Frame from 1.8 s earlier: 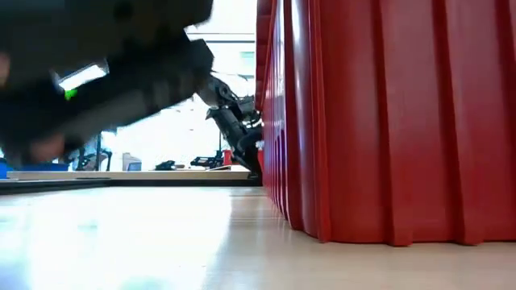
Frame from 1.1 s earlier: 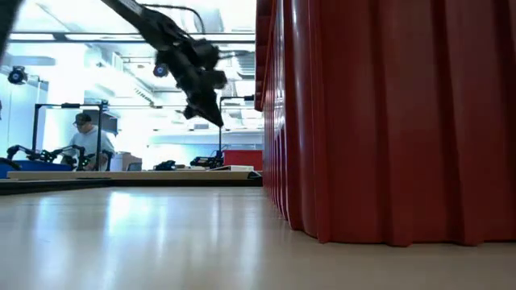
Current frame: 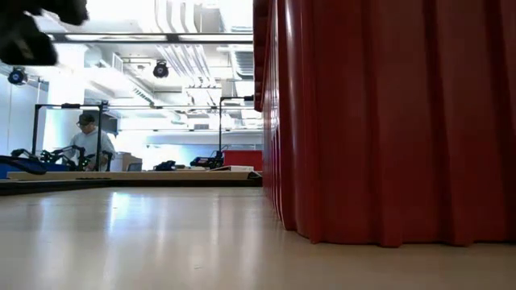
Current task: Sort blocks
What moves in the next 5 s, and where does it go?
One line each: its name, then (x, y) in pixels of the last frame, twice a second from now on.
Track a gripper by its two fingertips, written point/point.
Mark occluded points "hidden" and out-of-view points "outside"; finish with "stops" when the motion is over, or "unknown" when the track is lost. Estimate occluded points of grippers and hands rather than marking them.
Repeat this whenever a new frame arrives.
right gripper: (53, 63)/(13, 63) outside outside outside outside outside outside (10, 196)/(0, 193) outside outside outside

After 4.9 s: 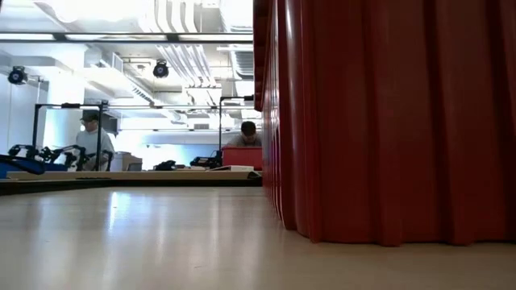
right gripper: outside outside outside (62, 53)/(60, 50) outside outside outside outside (85, 40)/(53, 42) outside outside

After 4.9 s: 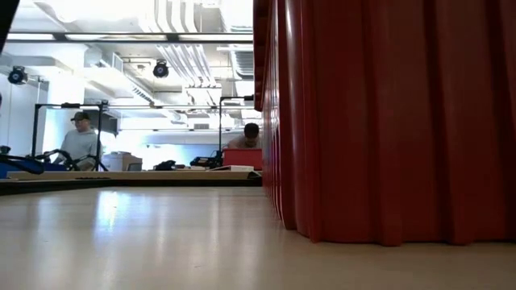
red plastic bin: (389, 117) (302, 122) (270, 125) (268, 125) (268, 125) (268, 125) (268, 125) (268, 125) (268, 125) (268, 125) (272, 125)

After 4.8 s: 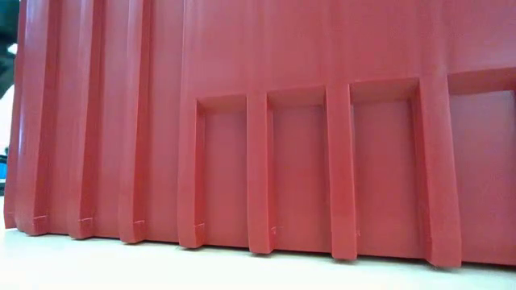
red plastic bin: (268, 125) (279, 125) (291, 124) (299, 125) (292, 127) (290, 127) (290, 127) (290, 127) (293, 128) (297, 129) (297, 129)
right gripper: outside outside outside (91, 88)/(50, 88) (85, 86)/(44, 82) (91, 107)/(54, 106) (68, 136)/(36, 142) (37, 166)/(10, 178) (26, 186)/(1, 194) (27, 201)/(2, 197) outside

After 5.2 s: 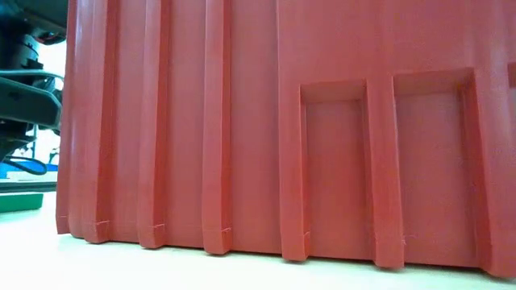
red plastic bin: (297, 129) (297, 129) (297, 129) (297, 129) (297, 129) (297, 129) (294, 129) (279, 127) (264, 125) (233, 119) (195, 114)

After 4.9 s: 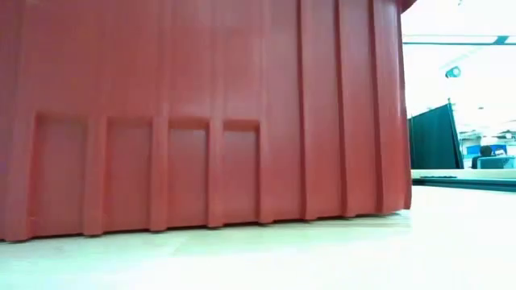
red plastic bin: (199, 113) (179, 121) (168, 122) (162, 115) stops

